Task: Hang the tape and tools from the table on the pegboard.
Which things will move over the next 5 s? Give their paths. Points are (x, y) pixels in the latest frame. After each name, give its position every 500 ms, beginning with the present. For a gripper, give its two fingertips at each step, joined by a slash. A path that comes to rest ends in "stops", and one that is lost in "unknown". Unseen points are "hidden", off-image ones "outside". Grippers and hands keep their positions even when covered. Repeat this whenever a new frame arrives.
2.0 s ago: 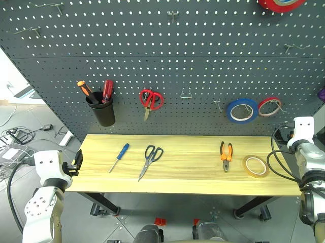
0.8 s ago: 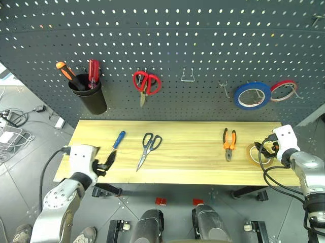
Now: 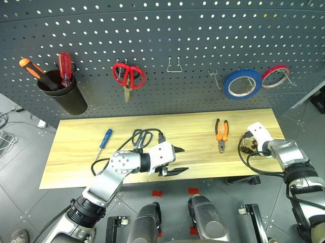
yellow tape roll: (252, 144) (252, 144) (237, 127) (210, 84) (202, 83) (201, 85) (195, 83) (194, 83) (198, 82) (207, 81) (209, 77)
orange and black pliers: (221, 135) (221, 135) (216, 132) (215, 132) (213, 131) (212, 131) (209, 129) (208, 128) (189, 91) (158, 30) (156, 14)
blue scissors: (139, 145) (139, 145) (134, 148) (134, 148) (132, 147) (132, 147) (129, 149) (128, 149) (129, 148) (133, 145) (132, 143)
blue screwdriver: (104, 144) (104, 143) (99, 147) (97, 147) (95, 147) (95, 147) (91, 150) (90, 151) (91, 149) (95, 144) (95, 142)
left gripper: (185, 150)/(189, 168) (183, 155)/(187, 173) (170, 133)/(178, 147) (164, 125)/(174, 138) (151, 138)/(159, 152) (154, 154)/(160, 171) (155, 153)/(161, 169) (155, 150)/(161, 165) (141, 136)/(151, 149) (122, 116)/(137, 125) (135, 100)/(150, 109)
right gripper: (240, 148)/(257, 143) (244, 150)/(249, 148) (227, 136)/(231, 136) (200, 95)/(204, 96) (196, 126)/(211, 117) (201, 126)/(219, 124) (202, 128)/(216, 126) (204, 128)/(213, 127) (181, 94)/(196, 88) (144, 36)/(170, 22) (140, 8)/(167, 0)

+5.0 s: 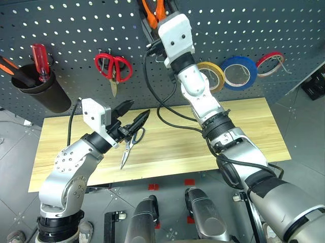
orange and black pliers: (156, 14) (160, 36) (172, 39) (178, 41) (178, 41) (176, 39) stops
blue scissors: (132, 143) (134, 140) (134, 139) (135, 138) (135, 138) (135, 136) (129, 82) (112, 84) (121, 80) (115, 71) (117, 70)
left gripper: (135, 100)/(150, 109) (138, 102)/(154, 111) (125, 119)/(144, 125) (118, 141)/(137, 142) (127, 143)/(134, 144) (129, 144)/(134, 145) (122, 96)/(127, 98) (106, 99)/(111, 100) (115, 95)/(119, 96) (88, 133)/(112, 133) (82, 133)/(104, 135)
right gripper: (140, 8)/(167, 0) (151, 35)/(172, 24) (151, 91)/(169, 72) (149, 150)/(157, 126) (150, 146)/(159, 124) (159, 134)/(171, 110) (167, 120)/(178, 94) (162, 117)/(174, 90) (155, 116)/(167, 87) (155, 128)/(168, 107) (131, 133)/(147, 111)

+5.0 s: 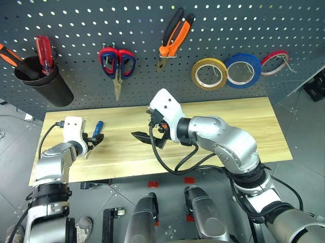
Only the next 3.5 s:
yellow tape roll: (209, 74) (206, 73) (209, 74) (209, 74) (205, 76) (201, 78) (202, 87) (204, 95)
orange and black pliers: (174, 39) (169, 39) (173, 39) (175, 40) (170, 43) (165, 47) (169, 59) (173, 69)
blue scissors: (117, 70) (114, 71) (117, 71) (119, 71) (115, 74) (112, 77) (120, 86) (128, 94)
blue screwdriver: (95, 138) (94, 140) (69, 98) (24, 36) (29, 60) (35, 84) (56, 86) (75, 91)
left gripper: (82, 133)/(104, 135) (91, 138)/(97, 138) (65, 104)/(73, 104) (17, 34)/(28, 32) (9, 42)/(19, 35) (0, 50)/(10, 38) (42, 89)/(58, 82) (84, 130)/(106, 129)
right gripper: (131, 133)/(147, 111) (127, 130)/(143, 107) (133, 113)/(148, 84) (132, 93)/(148, 62) (130, 94)/(147, 63) (127, 94)/(145, 64) (165, 112)/(184, 93) (202, 129)/(221, 121)

